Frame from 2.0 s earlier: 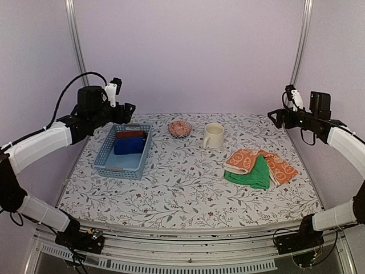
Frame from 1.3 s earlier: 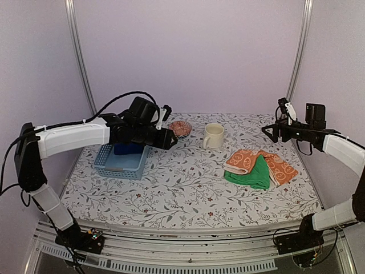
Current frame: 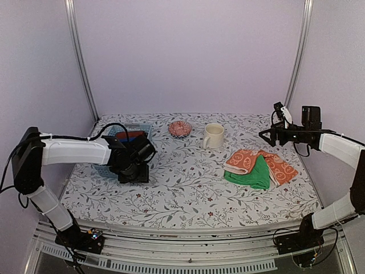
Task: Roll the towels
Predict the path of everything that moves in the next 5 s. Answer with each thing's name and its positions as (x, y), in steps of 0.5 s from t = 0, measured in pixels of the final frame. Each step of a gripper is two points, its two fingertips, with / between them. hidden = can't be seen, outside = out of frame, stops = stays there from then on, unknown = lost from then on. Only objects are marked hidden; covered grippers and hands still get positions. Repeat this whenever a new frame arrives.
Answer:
light blue plastic basket: (124, 152) (124, 146) (123, 139) (123, 134) stops
rolled blue towel: (129, 146) (128, 140) (128, 134) (128, 130) stops
rolled dark red towel: (131, 136) (130, 131) (129, 125) (129, 121) stops
cream mug: (214, 136) (214, 136) (214, 136) (214, 136) (214, 134) (213, 132) (213, 129) (213, 125) (213, 122) stops
robot's left gripper: (130, 179)/(145, 179) (128, 171)/(142, 170) (126, 158)/(139, 157) (136, 160)/(149, 160) (159, 166)/(172, 168) (161, 164)/(173, 165) (160, 164)/(172, 166) (160, 166)/(173, 168) (171, 165)/(183, 168) (178, 167)/(190, 169) (178, 167)/(190, 170)
robot's right gripper: (259, 134)/(271, 127) (260, 134)/(271, 127) (258, 136)/(270, 129) (230, 130)/(236, 126) (217, 143)/(218, 143) (214, 140)/(215, 140) (214, 129)/(216, 128) (219, 135)/(224, 130) (235, 168)/(241, 161) (239, 170)/(245, 163) (244, 168)/(245, 167)

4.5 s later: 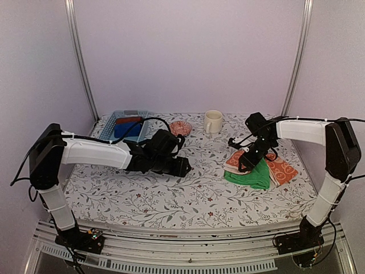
orange bunny-print towel: (261, 164) (261, 164) (260, 158) (228, 123) (172, 155) (153, 198) stops
green towel: (247, 170) (247, 170) (247, 170) (247, 170) (247, 170) (247, 170) (255, 161) (267, 147) stops
robot's left gripper: (178, 167)/(190, 169) (178, 167)/(190, 170) (169, 167)/(182, 170) (141, 156)/(154, 156) (133, 154)/(146, 153) (136, 164)/(148, 164) (149, 179)/(160, 182) (148, 183)/(160, 187) (134, 192)/(146, 193) (129, 193)/(141, 193) (128, 193)/(140, 193)
robot's right gripper: (239, 170)/(245, 163) (244, 168)/(244, 167) (236, 144)/(236, 144) (201, 76)/(202, 76) (190, 74)/(191, 71) (230, 158)/(233, 155) (247, 167)/(250, 166) (243, 152)/(246, 148) (205, 193)/(203, 186) (187, 206)/(185, 198) (185, 208)/(184, 200)

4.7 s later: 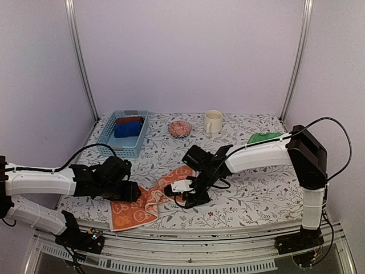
orange bunny-print towel: (153, 197) (153, 197) (162, 196) (188, 192) (208, 189) (208, 189) (208, 189) (211, 181) (208, 144) (206, 137) (208, 183)
robot's left gripper: (128, 193)/(140, 193) (128, 193)/(140, 193) (134, 178)/(147, 180) (146, 176)/(155, 180) (162, 207)/(169, 215) (170, 224)/(173, 233) (168, 223)/(170, 230) (164, 214)/(164, 214) (142, 134)/(142, 134) (131, 115)/(131, 115) (135, 158)/(136, 158)
robot's right gripper: (186, 207)/(184, 199) (184, 206)/(182, 200) (208, 189)/(208, 188) (252, 178)/(252, 178) (265, 169)/(265, 168) (264, 169)/(265, 168) (264, 169)/(264, 168) (263, 166)/(264, 166) (264, 101)/(264, 100) (269, 104)/(269, 103) (280, 148)/(280, 147)

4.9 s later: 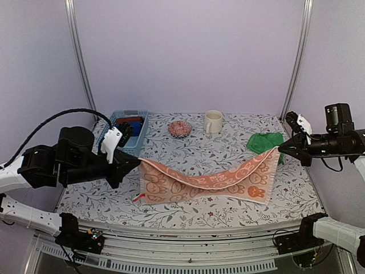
orange bunny-print towel: (209, 183) (205, 184) (202, 185) (200, 186) (200, 186) (200, 186) (201, 188) stops
robot's left gripper: (139, 160)/(139, 161) (139, 160)/(139, 160) (139, 142)/(148, 145) (148, 182)/(148, 182) (145, 205)/(145, 205) (141, 212)/(141, 212) (139, 216)/(139, 217) (137, 192)/(138, 192) (143, 167)/(149, 168) (150, 162)/(156, 163) (150, 163)/(156, 164)
robot's right gripper: (279, 148)/(279, 147) (260, 158)/(261, 157) (255, 138)/(260, 136) (259, 176)/(260, 173) (260, 191)/(260, 190) (262, 200)/(262, 199) (267, 206)/(267, 205) (261, 176)/(263, 171) (254, 157)/(257, 155) (251, 162)/(254, 160) (250, 163)/(253, 162)

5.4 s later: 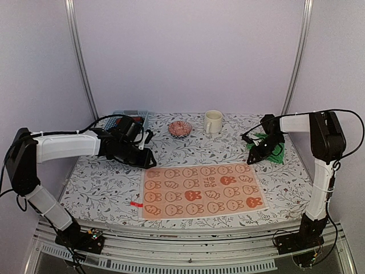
orange bunny-print towel: (202, 191) (202, 190) (205, 188) (205, 188) (205, 188) (205, 188) (205, 188) (205, 188) (202, 180) (200, 172) (200, 172)
robot's left gripper: (150, 164)/(156, 164) (147, 166)/(153, 167) (140, 159)/(152, 159) (141, 164)/(146, 163) (141, 166)/(148, 166) (143, 168)/(148, 169) (145, 168)/(149, 168) (146, 167)/(147, 167) (142, 154)/(142, 154) (140, 151)/(140, 151) (140, 149)/(140, 149)
robot's right gripper: (248, 163)/(251, 162) (252, 161)/(252, 160) (252, 158)/(252, 158) (252, 158)/(252, 157) (251, 158)/(252, 157) (251, 158)/(252, 157) (251, 158)/(252, 158) (251, 158)/(251, 158) (250, 147)/(250, 147) (251, 142)/(251, 142) (250, 141)/(251, 140)

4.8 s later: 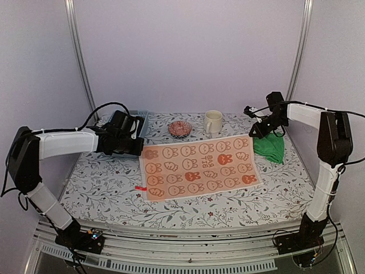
orange bunny-print towel: (200, 168) (200, 175) (202, 180) (201, 176) (200, 171) (200, 169) (200, 173) (201, 177) (202, 180) (202, 181) (203, 183)
robot's left gripper: (140, 147)/(141, 147) (141, 154)/(141, 154) (146, 177)/(146, 177) (144, 149)/(145, 149) (142, 145)/(142, 146) (141, 146)/(141, 146) (142, 152)/(142, 152) (146, 166)/(146, 166) (146, 178)/(146, 178) (146, 182)/(146, 182) (148, 189)/(148, 189)
robot's right gripper: (250, 135)/(251, 134) (252, 151)/(252, 151) (256, 161)/(257, 161) (253, 138)/(253, 138) (249, 142)/(249, 141) (249, 139)/(249, 138) (250, 144)/(251, 144) (252, 150)/(252, 149) (257, 157)/(258, 157) (260, 162)/(260, 162) (262, 169)/(262, 169)

